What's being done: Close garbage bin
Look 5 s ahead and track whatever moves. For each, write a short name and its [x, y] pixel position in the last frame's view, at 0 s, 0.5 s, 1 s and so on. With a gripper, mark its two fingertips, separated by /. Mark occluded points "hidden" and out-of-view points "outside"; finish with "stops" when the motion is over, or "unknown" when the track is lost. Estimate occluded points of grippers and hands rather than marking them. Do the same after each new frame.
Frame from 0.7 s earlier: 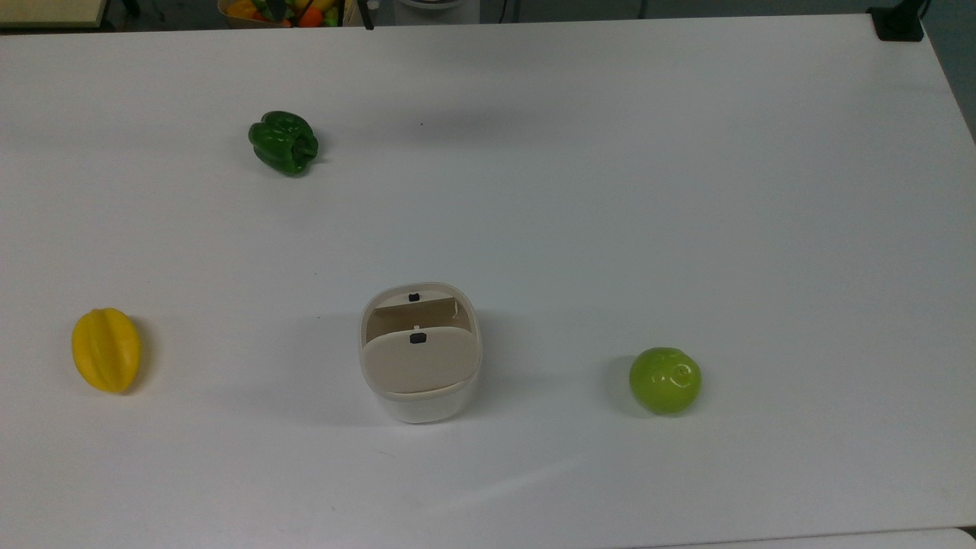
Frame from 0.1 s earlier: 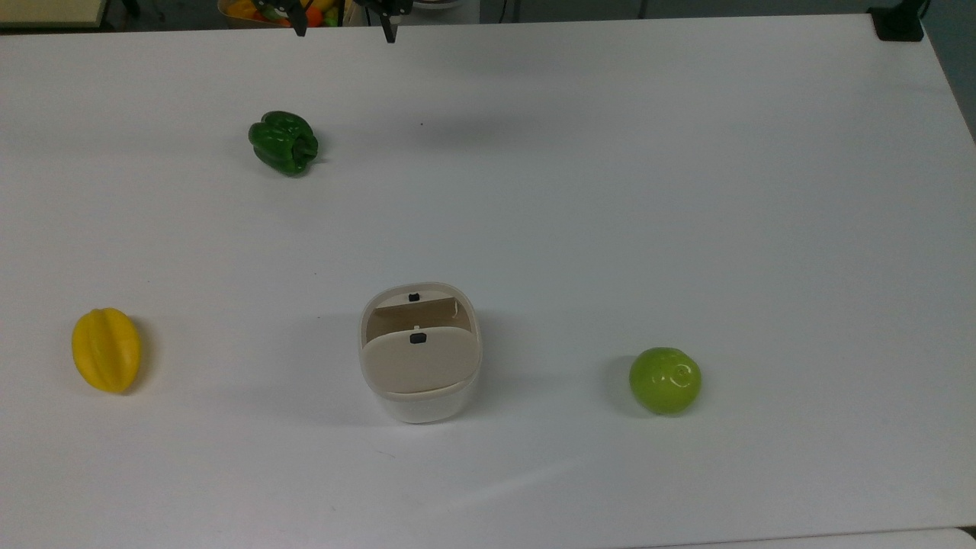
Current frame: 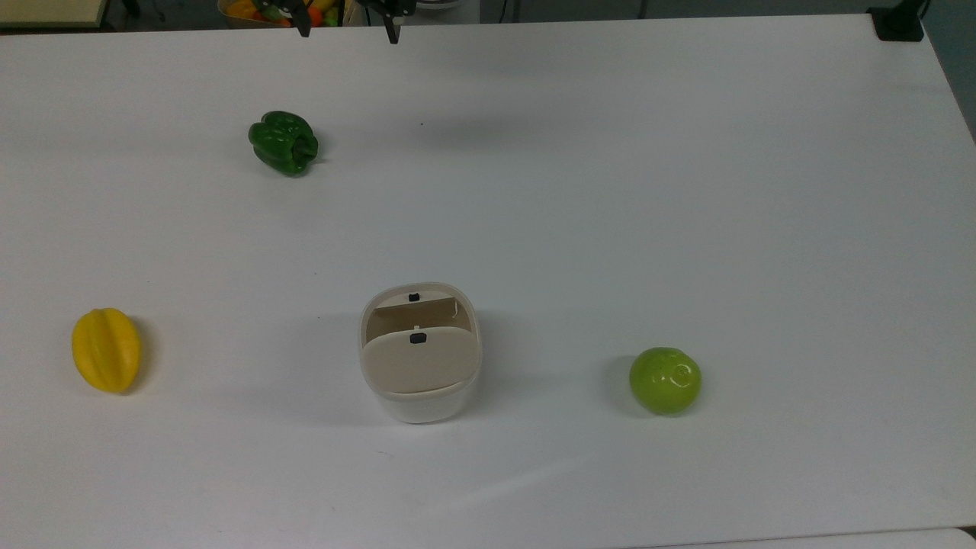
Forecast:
beige garbage bin lid: [421, 360] [421, 360] [421, 360] [421, 360] [421, 360] [421, 360] [421, 360] [421, 360] [420, 354] [418, 341] [418, 338]
gripper: [313, 33]/[392, 39] [347, 58]/[388, 62] [369, 98]/[371, 99] [373, 143]/[373, 143] [363, 213]/[364, 213] [402, 301]/[403, 301] [407, 318]/[408, 318] [410, 352]/[410, 352] [414, 341]/[415, 341] [423, 309]/[424, 309] [426, 300]/[427, 300]

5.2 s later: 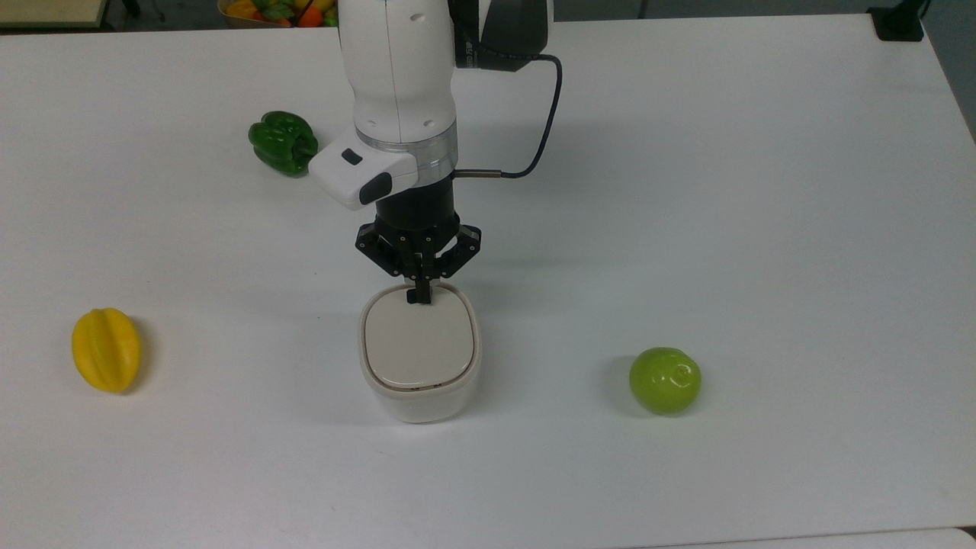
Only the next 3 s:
gripper: [426, 299]/[427, 299] [426, 300]/[427, 300] [419, 296]/[420, 297] [388, 221]/[391, 221] [345, 100]/[378, 108] [294, 26]/[367, 45] [288, 3]/[367, 14]

